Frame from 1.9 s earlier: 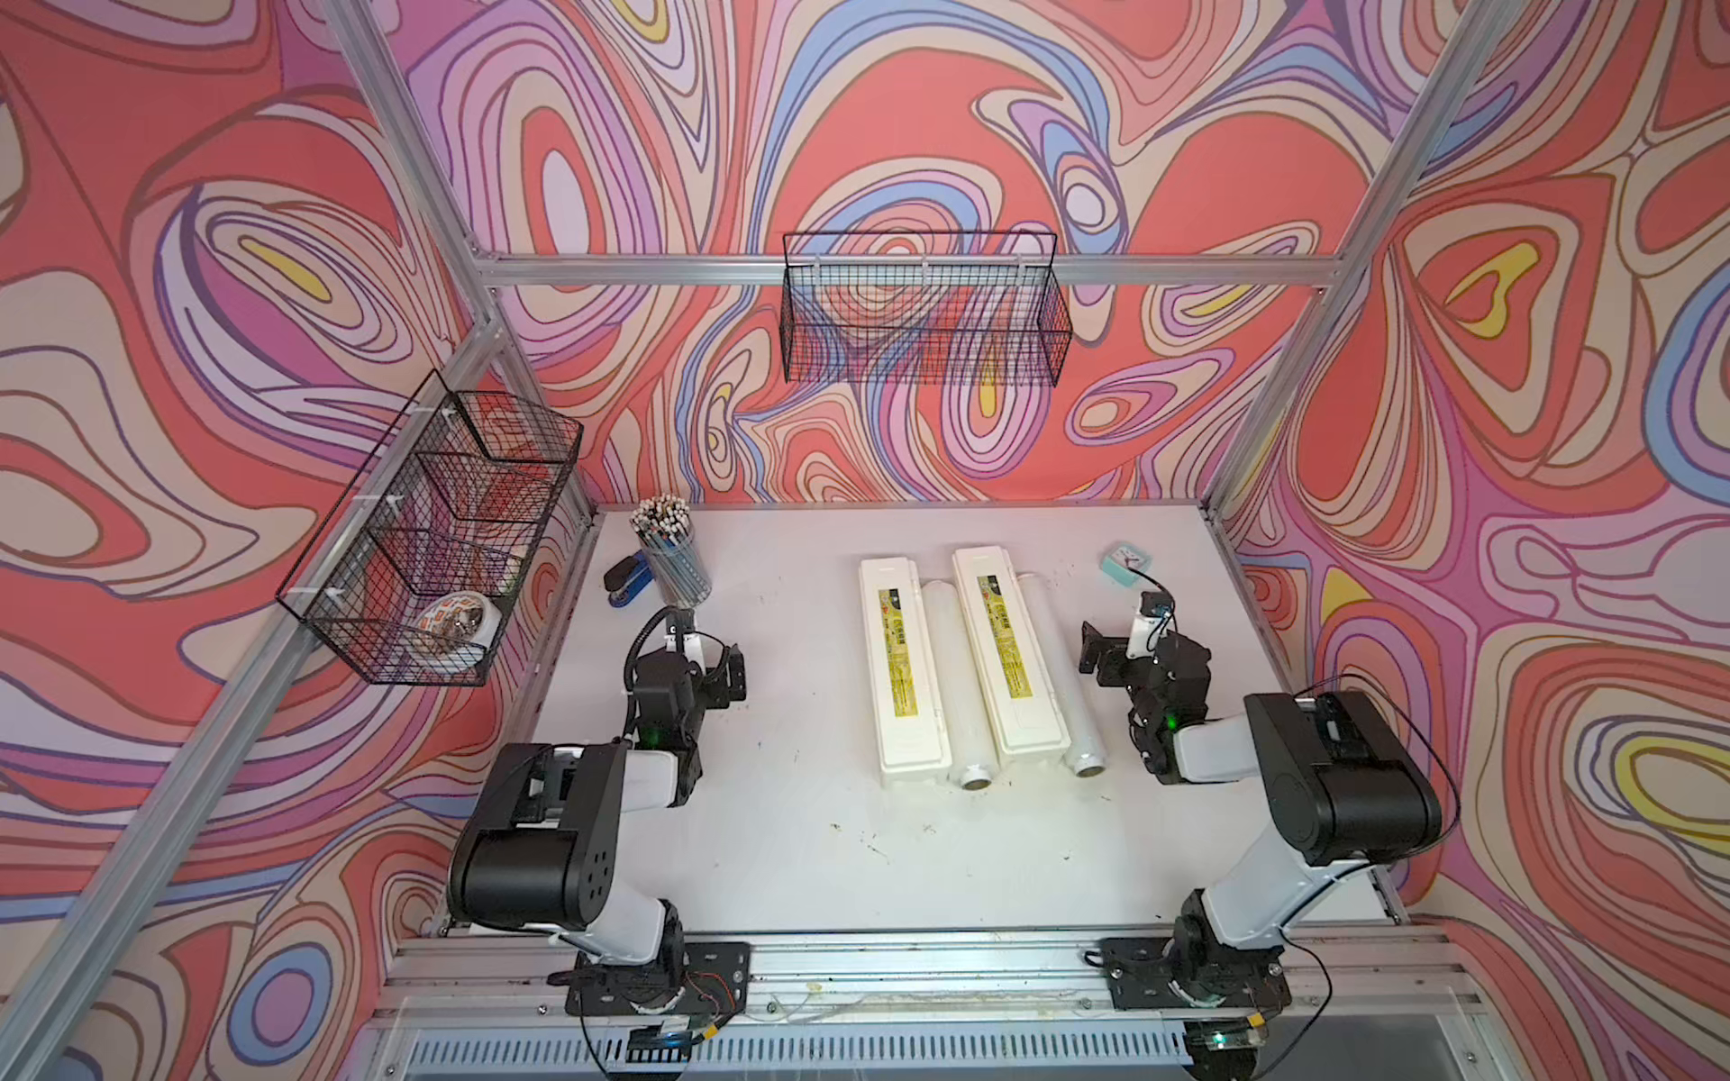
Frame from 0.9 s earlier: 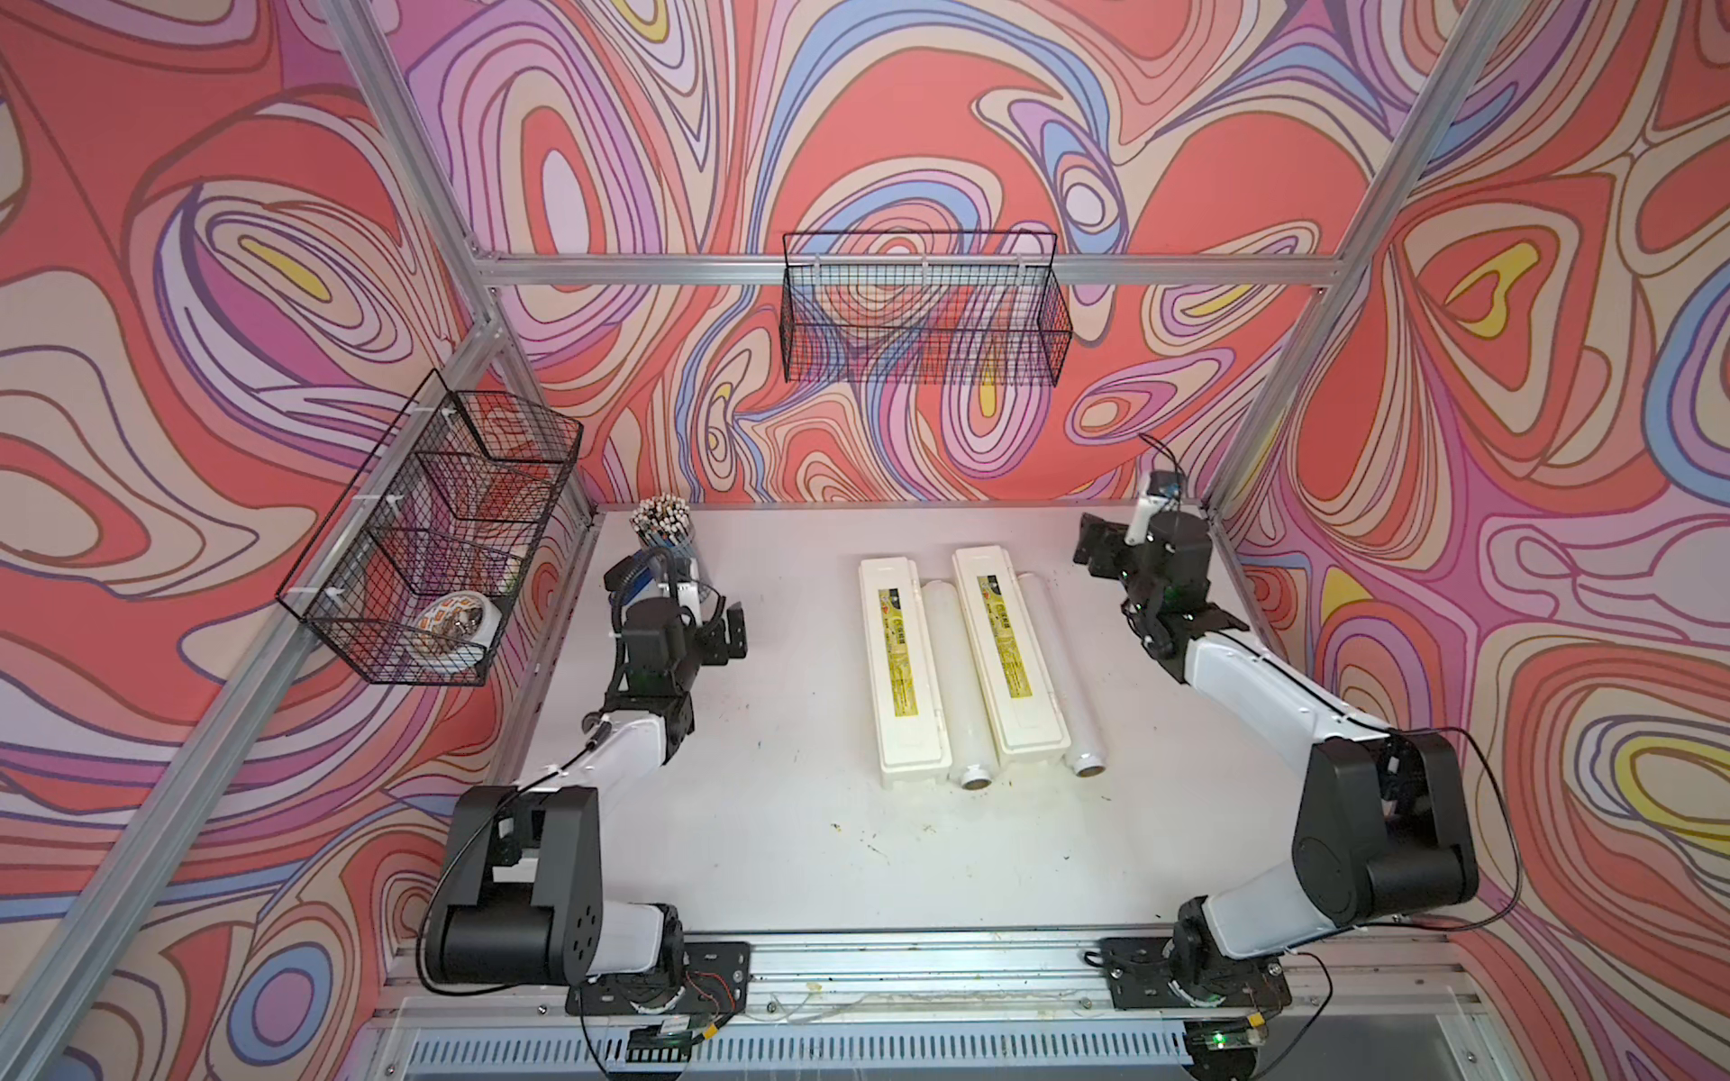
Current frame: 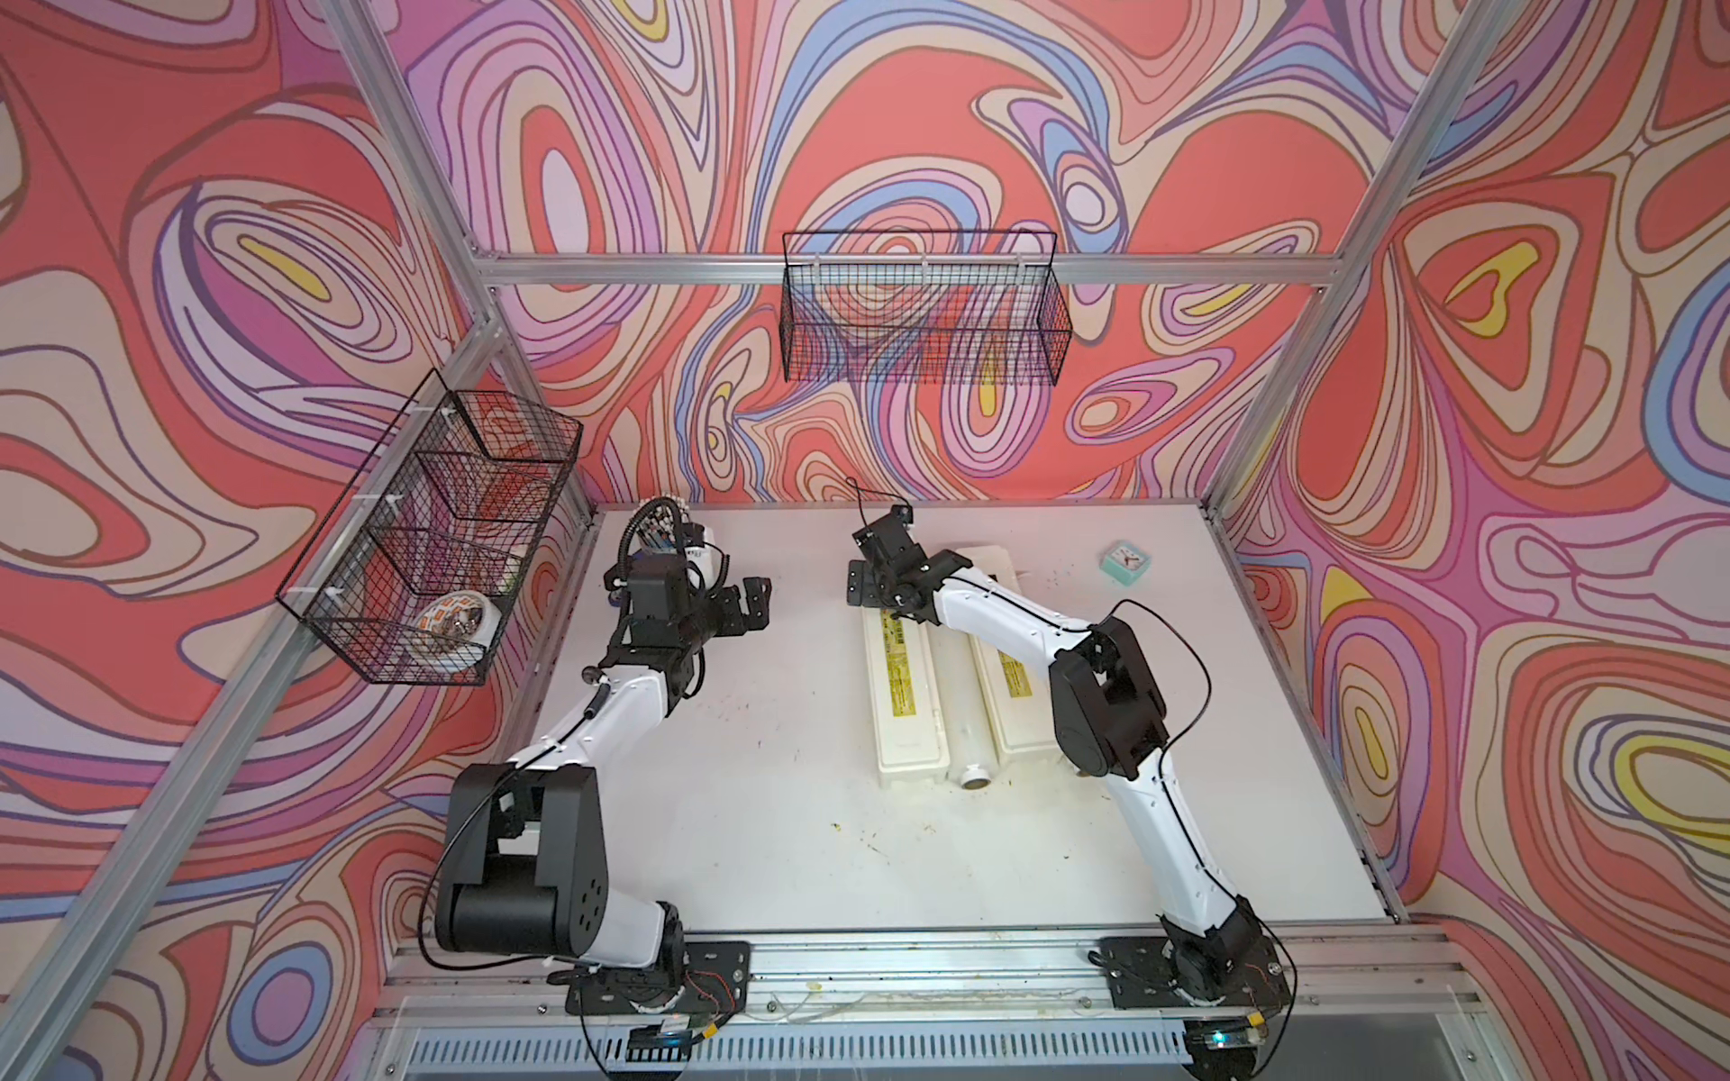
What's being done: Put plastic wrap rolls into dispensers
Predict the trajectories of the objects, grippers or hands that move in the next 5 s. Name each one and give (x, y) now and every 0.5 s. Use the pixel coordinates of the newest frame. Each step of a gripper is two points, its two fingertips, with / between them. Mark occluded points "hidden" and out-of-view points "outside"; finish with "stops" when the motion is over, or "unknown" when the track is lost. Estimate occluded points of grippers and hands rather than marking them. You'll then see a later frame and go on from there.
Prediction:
cream dispenser lid with yellow label: (900, 662) (887, 668) (881, 660) (853, 623) (849, 573) (859, 583) stops
cream dispenser base tray: (903, 670) (889, 673) (883, 666) (849, 633) (841, 586) stops
robot's left gripper: (708, 587)/(768, 583) (703, 592)/(765, 590) (687, 586)/(752, 585) (681, 574)/(739, 579) (711, 572)/(754, 602) (739, 559)/(774, 602) (770, 550)/(803, 598) (781, 533)/(811, 585) stops
robot's right gripper: (859, 582)/(917, 585) (839, 594)/(897, 590) (835, 603)/(888, 595) (781, 578)/(827, 556) (799, 533)/(820, 496) (807, 583)/(800, 532) (813, 582)/(802, 531) (813, 575)/(801, 527) (812, 577)/(799, 526) (810, 590)/(807, 541) (811, 588)/(805, 540)

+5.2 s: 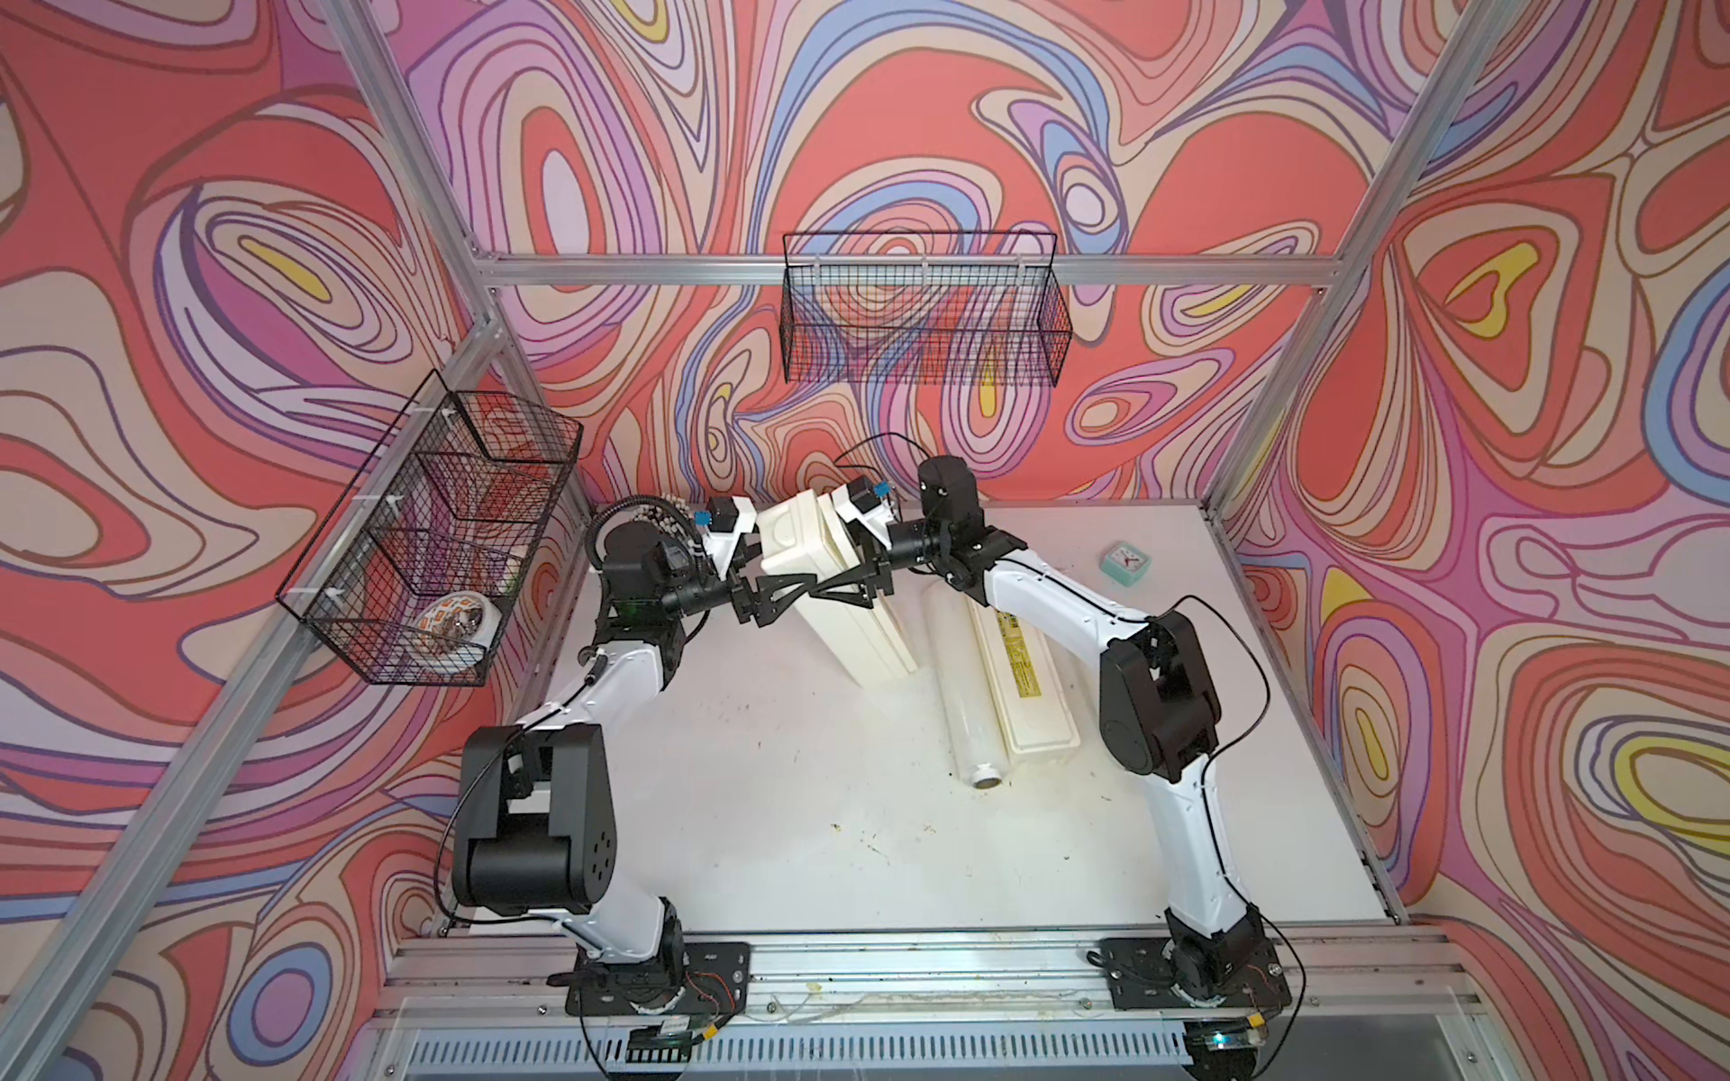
cream dispenser lid with yellow label: (862, 581) (871, 572) (871, 557) (882, 507) (903, 519) (915, 604) (916, 657) (916, 669) stops
cream dispenser base tray: (830, 592) (828, 592) (826, 586) (803, 572) (785, 571) stops
robot's left gripper: (790, 534)/(813, 577) (783, 540)/(805, 583) (781, 546)/(804, 589) (728, 542)/(770, 575) (738, 562)/(793, 587) (750, 599)/(811, 606) (752, 646)/(807, 640) (777, 705)/(787, 704) (751, 618)/(779, 616) (760, 611)/(785, 611) (882, 702)/(902, 700)
robot's right gripper: (811, 586)/(804, 538) (828, 581)/(819, 527) (835, 561)/(831, 512) (834, 461)/(862, 415) (851, 465)/(894, 449) (875, 525)/(922, 531) (876, 601)/(927, 605) (884, 588)/(941, 589) (892, 580)/(946, 579) (871, 611)/(927, 607) (871, 614)/(927, 616)

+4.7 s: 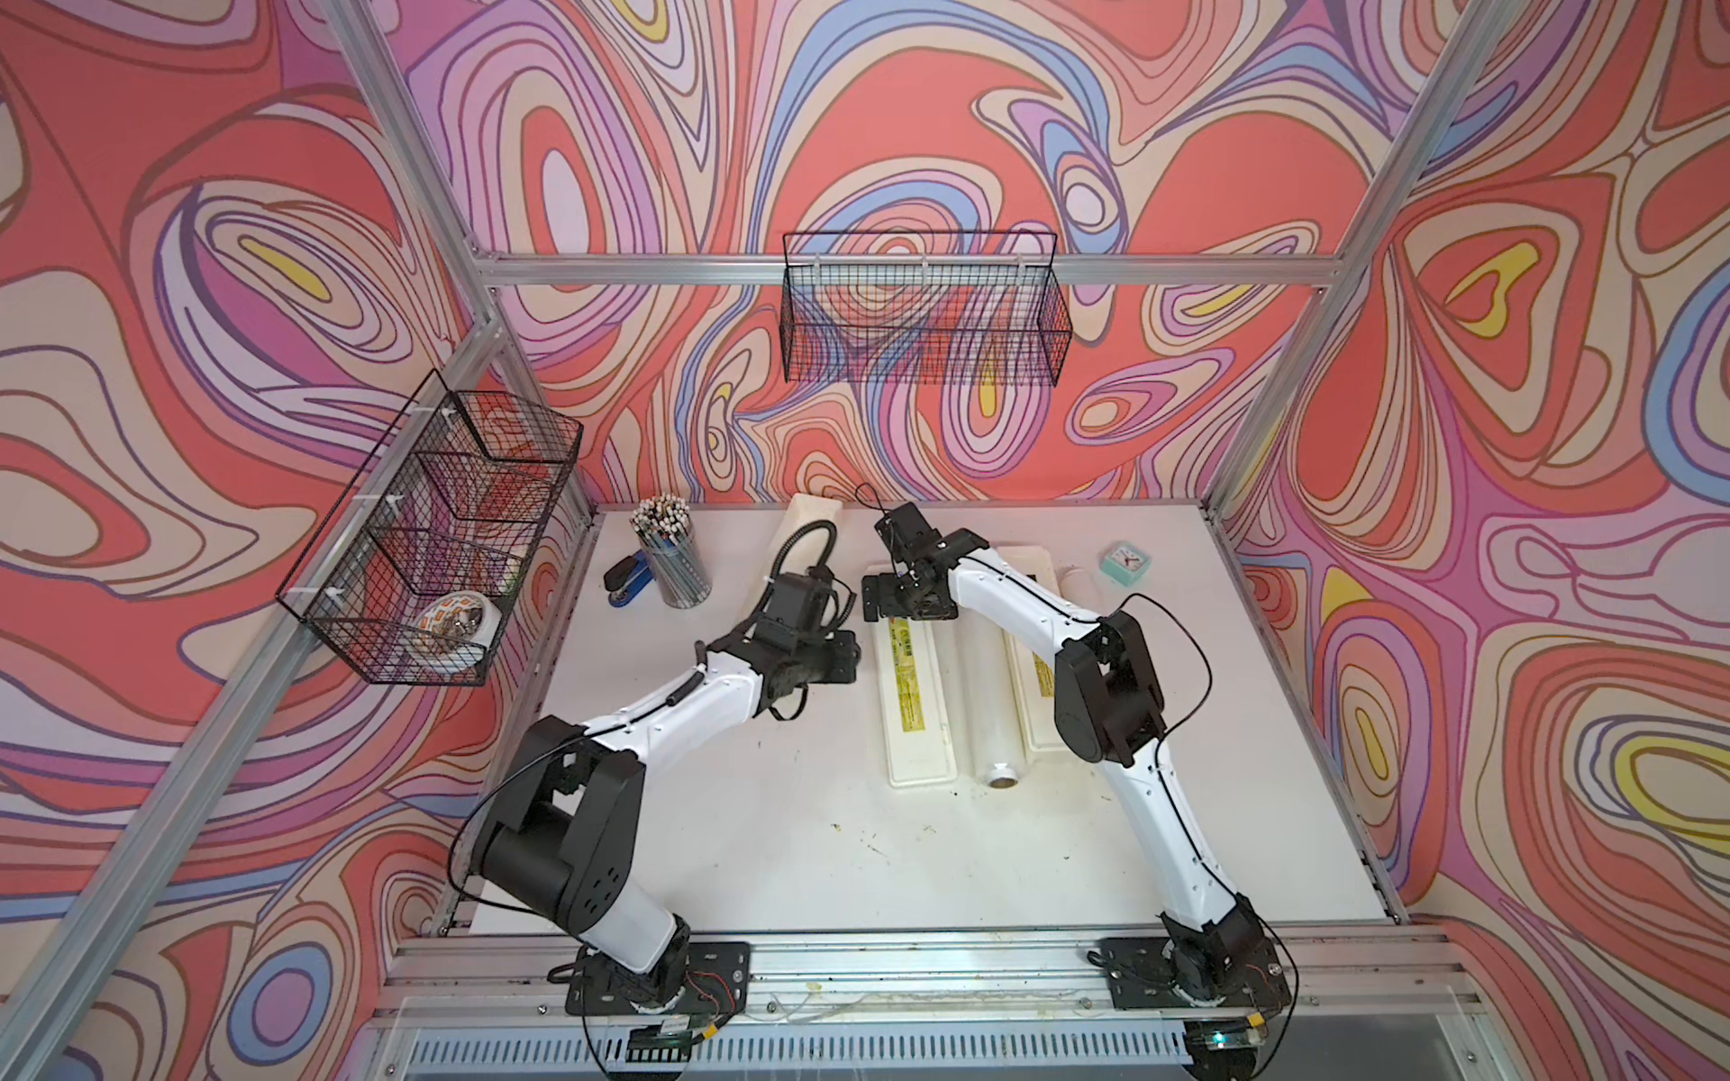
cream dispenser base tray: (784, 581) (784, 581) (784, 581) (784, 581) (784, 581) (784, 581) (784, 581) (782, 602) (806, 643) (841, 657) (841, 657)
plastic wrap roll: (989, 681) (989, 681) (989, 681) (989, 681) (989, 681) (983, 681) (970, 681) (965, 683) (946, 657) (973, 686) (981, 695)
robot's left gripper: (838, 652)/(858, 652) (885, 700)/(904, 697) (892, 695)/(911, 692) (869, 612)/(903, 616) (760, 593)/(792, 596) (729, 598)/(762, 599) (727, 608)/(756, 610) (741, 671)/(755, 669) (790, 722)/(801, 720) (818, 740)/(829, 738) (800, 715)/(831, 711)
robot's right gripper: (869, 610)/(926, 609) (876, 609)/(933, 612) (871, 557)/(928, 561) (919, 597)/(978, 598) (929, 623)/(990, 622) (938, 646)/(995, 647) (942, 647)/(986, 648) (939, 646)/(983, 647) (917, 604)/(962, 606) (936, 644)/(980, 641) (948, 659)/(993, 656)

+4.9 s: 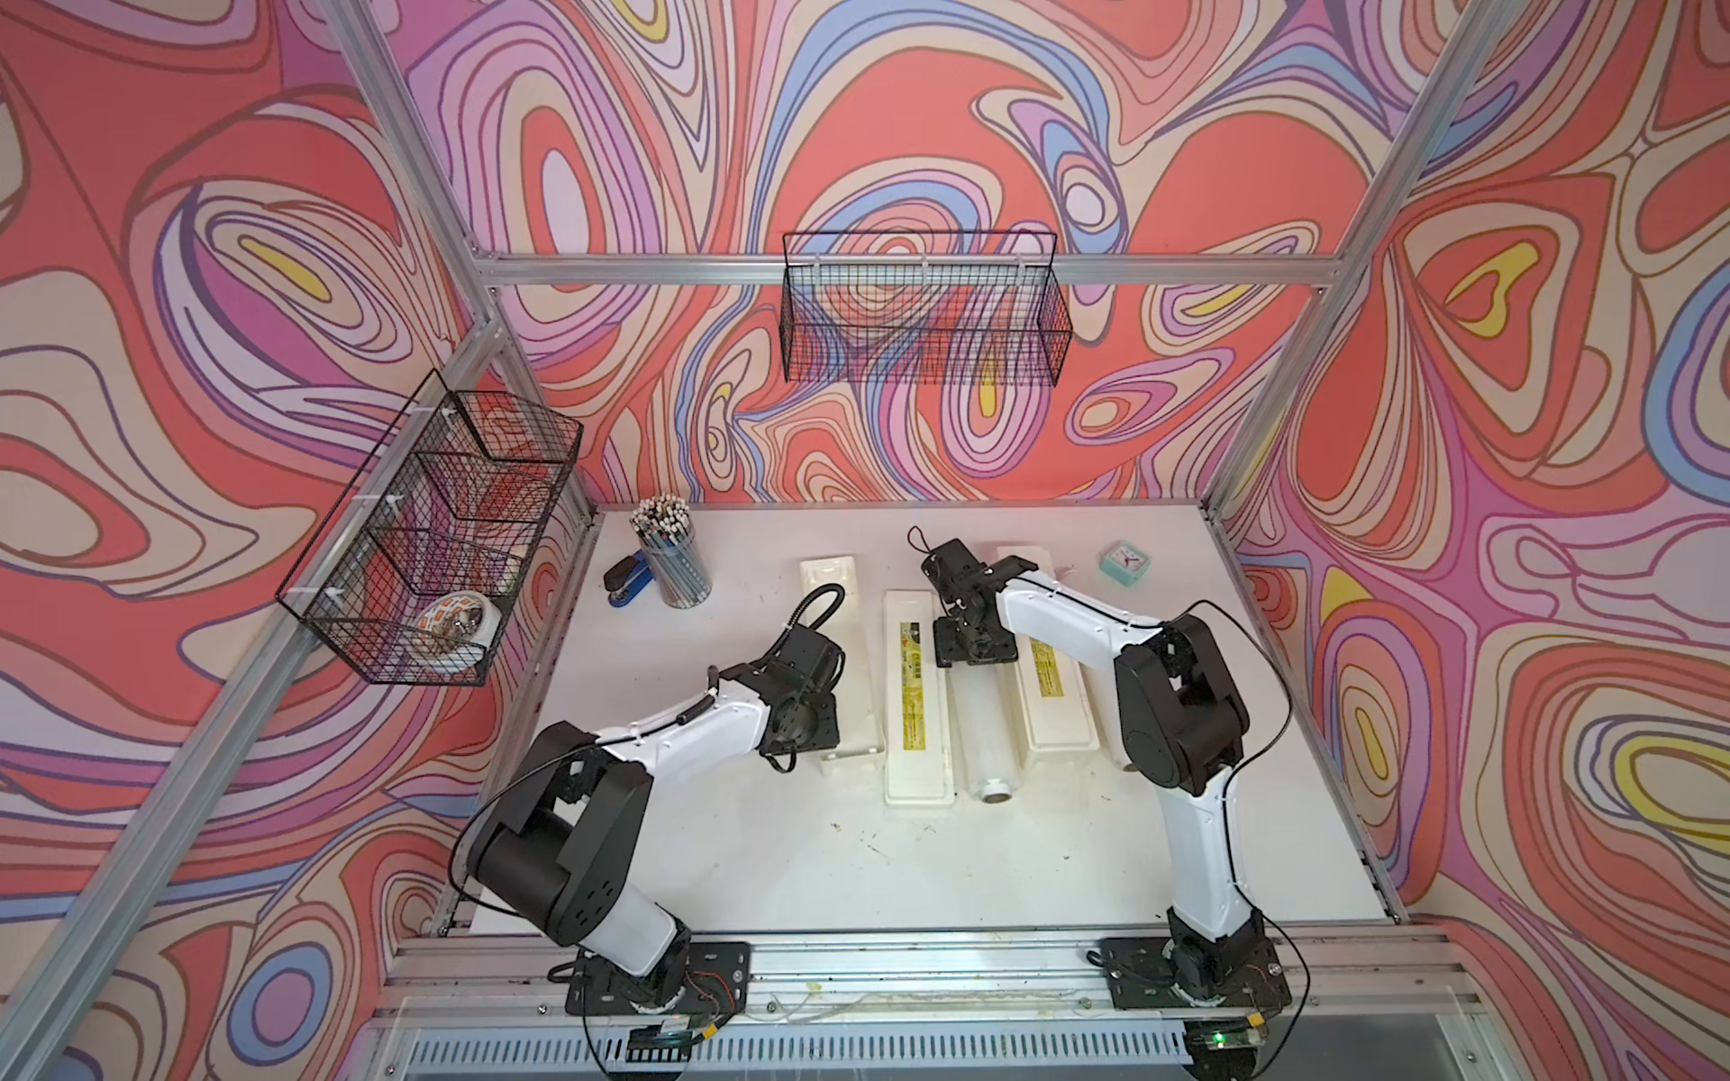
plastic wrap roll: (981, 695) (981, 695) (981, 695) (972, 655) (901, 615) (856, 625) (850, 631) (851, 658) stops
robot's left gripper: (799, 734)/(828, 730) (773, 672)/(806, 667) (753, 670)/(786, 664) (759, 683)/(789, 677) (774, 702)/(802, 697) (751, 690)/(781, 684) (748, 689)/(778, 683) (749, 670)/(781, 663) (759, 674)/(792, 667) (788, 668)/(820, 662) (802, 664)/(830, 658)
robot's right gripper: (948, 657)/(991, 654) (943, 679)/(1004, 678) (951, 686)/(995, 686) (949, 653)/(994, 653) (870, 581)/(914, 581) (820, 614)/(861, 614) (812, 604)/(853, 608) (814, 650)/(855, 651) (806, 643)/(866, 642) (823, 589)/(888, 587) (888, 642)/(948, 638)

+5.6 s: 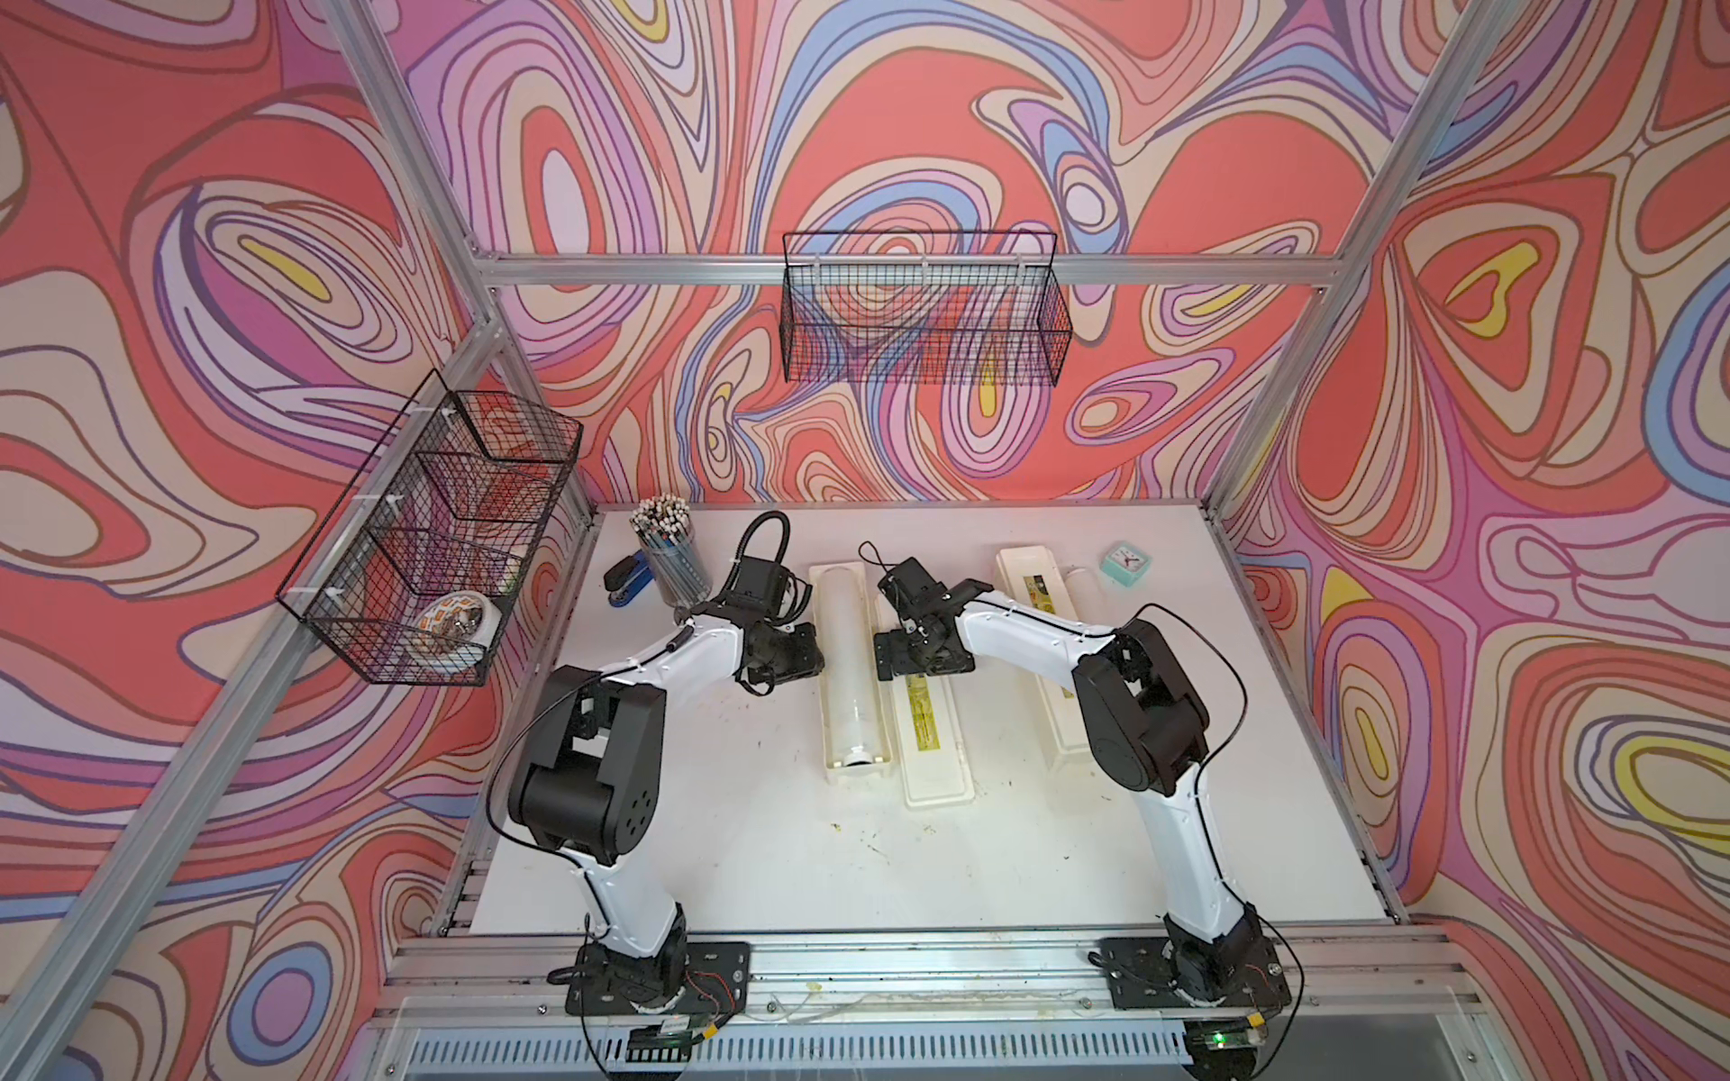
cream dispenser lid with yellow label: (922, 697) (933, 679) (944, 660) (954, 643) (922, 678) (927, 695) (930, 692) (925, 687) stops
cream dispenser base tray: (852, 665) (874, 676) (897, 687) (919, 697) (922, 697) (927, 700) (930, 697) (925, 693) stops
plastic wrap roll: (852, 665) (874, 676) (897, 687) (919, 697) (922, 697) hidden hidden hidden hidden hidden hidden
robot's left gripper: (802, 667)/(822, 662) (805, 675)/(824, 670) (842, 691)/(856, 686) (865, 693)/(895, 684) (823, 652)/(858, 647) (816, 671)/(853, 668) (815, 683)/(856, 681) (825, 704)/(871, 705) (848, 716)/(891, 723) (858, 737)/(901, 747) (861, 734)/(902, 742)
robot's right gripper: (884, 667)/(942, 662) (891, 666)/(943, 659) (921, 625)/(974, 623) (914, 609)/(970, 611) (884, 632)/(942, 630) (890, 648)/(948, 644) (891, 638)/(949, 634) (887, 637)/(944, 633) stops

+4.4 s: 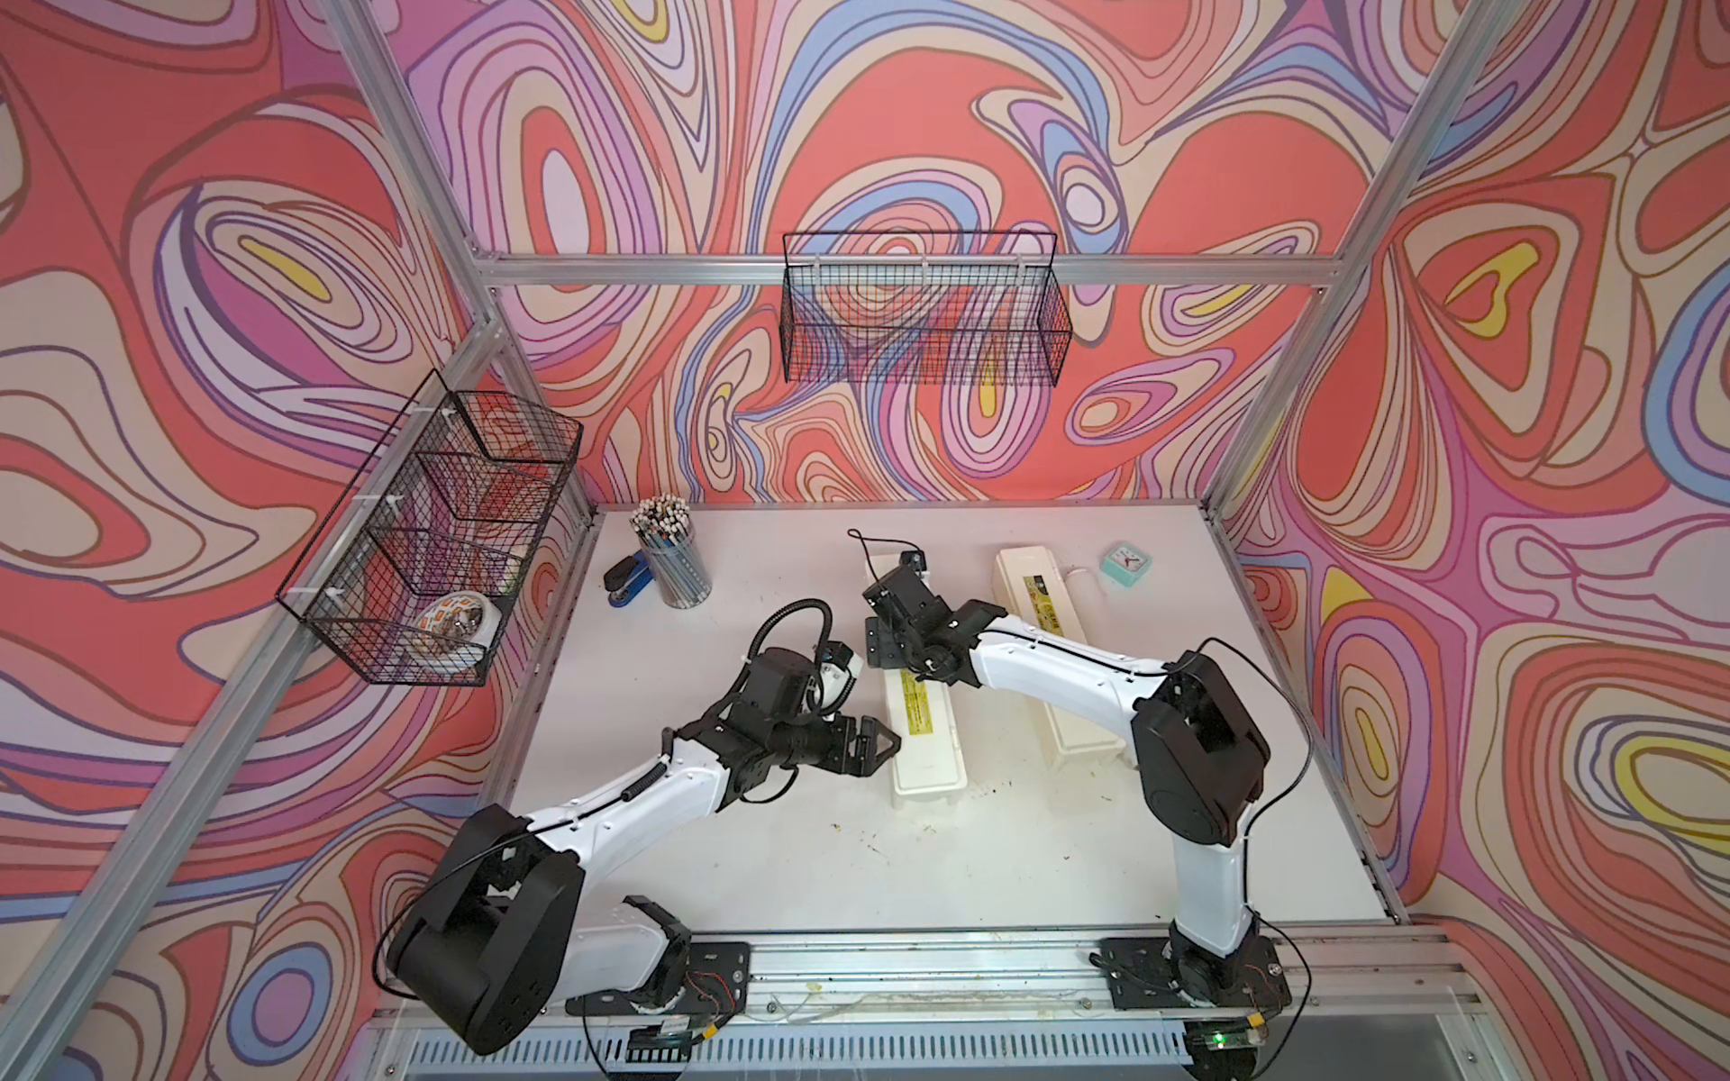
cream dispenser lid with yellow label: (916, 678) (916, 678) (912, 674) (908, 670) (908, 670) (908, 670) (904, 670) (897, 669) (892, 668) (890, 668) (875, 668)
cream dispenser base tray: (916, 684) (916, 684) (912, 680) (908, 676) (908, 676) (908, 676) (904, 676) (897, 674) (892, 673) (890, 673) (875, 673)
robot's left gripper: (857, 733)/(899, 743) (861, 736)/(903, 744) (853, 726)/(897, 732) (845, 722)/(890, 728) (844, 722)/(887, 727) (852, 717)/(890, 720) (849, 718)/(892, 719) (862, 726)/(900, 724) (870, 716)/(886, 713) (854, 715)/(885, 710) (829, 746)/(878, 744)
robot's right gripper: (877, 636)/(933, 632) (879, 642)/(936, 638) (867, 628)/(929, 631) (859, 618)/(919, 627) (861, 613)/(919, 621) (909, 636)/(961, 643) (909, 716)/(938, 723) (900, 714)/(923, 721) (895, 706)/(922, 715) (887, 704)/(921, 714) (871, 705)/(905, 713)

